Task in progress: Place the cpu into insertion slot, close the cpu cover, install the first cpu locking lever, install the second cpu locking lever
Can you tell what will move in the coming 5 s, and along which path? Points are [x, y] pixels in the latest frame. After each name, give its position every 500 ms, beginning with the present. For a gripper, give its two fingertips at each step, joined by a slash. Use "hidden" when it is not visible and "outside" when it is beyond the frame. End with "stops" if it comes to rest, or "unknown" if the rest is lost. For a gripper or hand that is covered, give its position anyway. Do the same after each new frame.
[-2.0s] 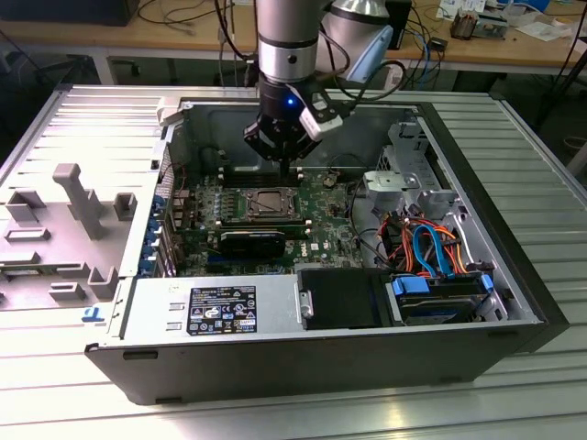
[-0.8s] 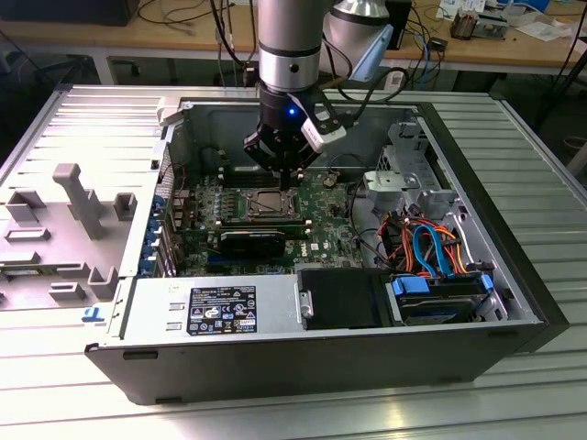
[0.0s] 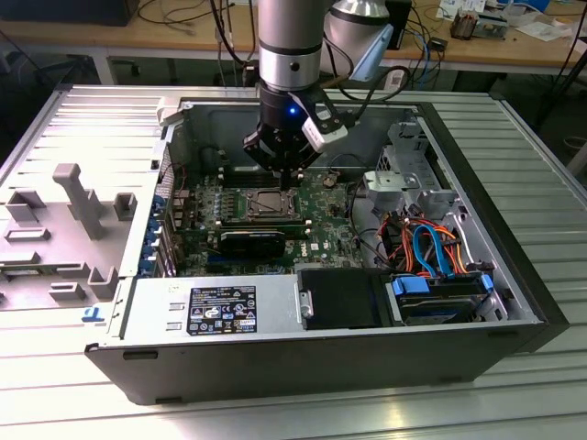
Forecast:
second metal cpu locking lever: [285, 203] [285, 203] [285, 203] [285, 203] [284, 203] [282, 203] [276, 207] [272, 210] [270, 212] stops
gripper: [285, 186]/[284, 187] [285, 187]/[284, 187] [285, 187]/[284, 187] [285, 187]/[284, 187] [283, 187]/[283, 187] [282, 196]/[282, 196] [272, 205]/[271, 205] [263, 207]/[263, 207] [258, 210]/[258, 210] stops

